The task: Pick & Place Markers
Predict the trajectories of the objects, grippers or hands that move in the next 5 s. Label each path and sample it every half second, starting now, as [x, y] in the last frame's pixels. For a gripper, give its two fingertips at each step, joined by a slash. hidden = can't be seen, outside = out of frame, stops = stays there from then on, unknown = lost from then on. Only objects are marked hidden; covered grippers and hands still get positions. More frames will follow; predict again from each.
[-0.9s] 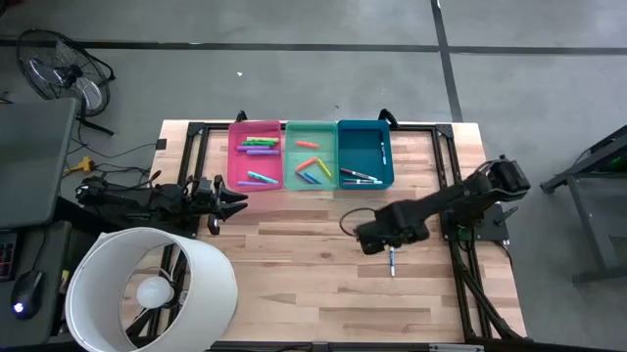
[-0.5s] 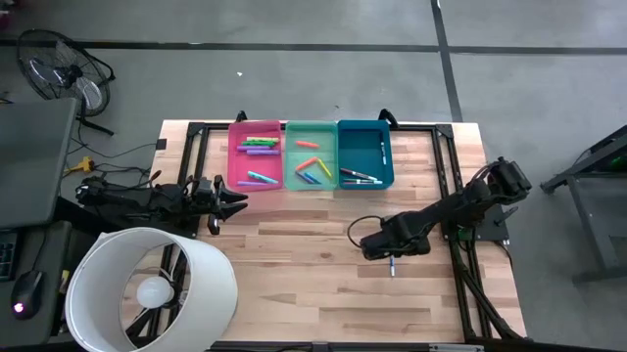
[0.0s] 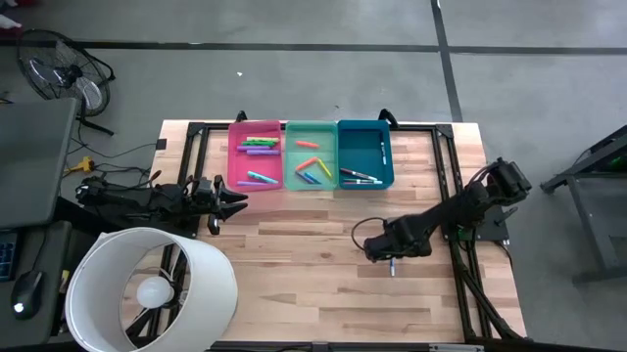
white marker with blue cap: [392, 261] [392, 261] [391, 261] [391, 261] [391, 261] [385, 258] [379, 216] [374, 164] [366, 147] [361, 151] [363, 156]
robot's right gripper: [385, 256]/[401, 255] [384, 261]/[396, 260] [386, 262]/[392, 262] [389, 263]/[391, 263] [389, 263]/[390, 263] [383, 260]/[384, 259] [378, 227]/[379, 227] [376, 165]/[376, 165] [367, 150]/[367, 149] stops

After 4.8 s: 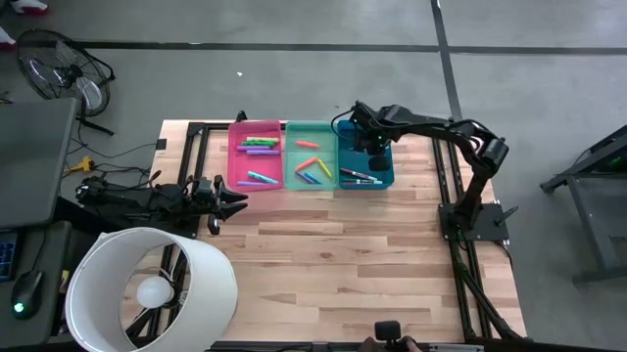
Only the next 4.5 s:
white marker with blue cap: [362, 153] [363, 160] [363, 168] stops
robot's right gripper: [369, 150]/[369, 147] [372, 153]/[373, 143] [368, 182]/[374, 168] [374, 187]/[376, 183] [369, 189]/[369, 189] [380, 188]/[380, 188] [390, 190]/[390, 190] stops

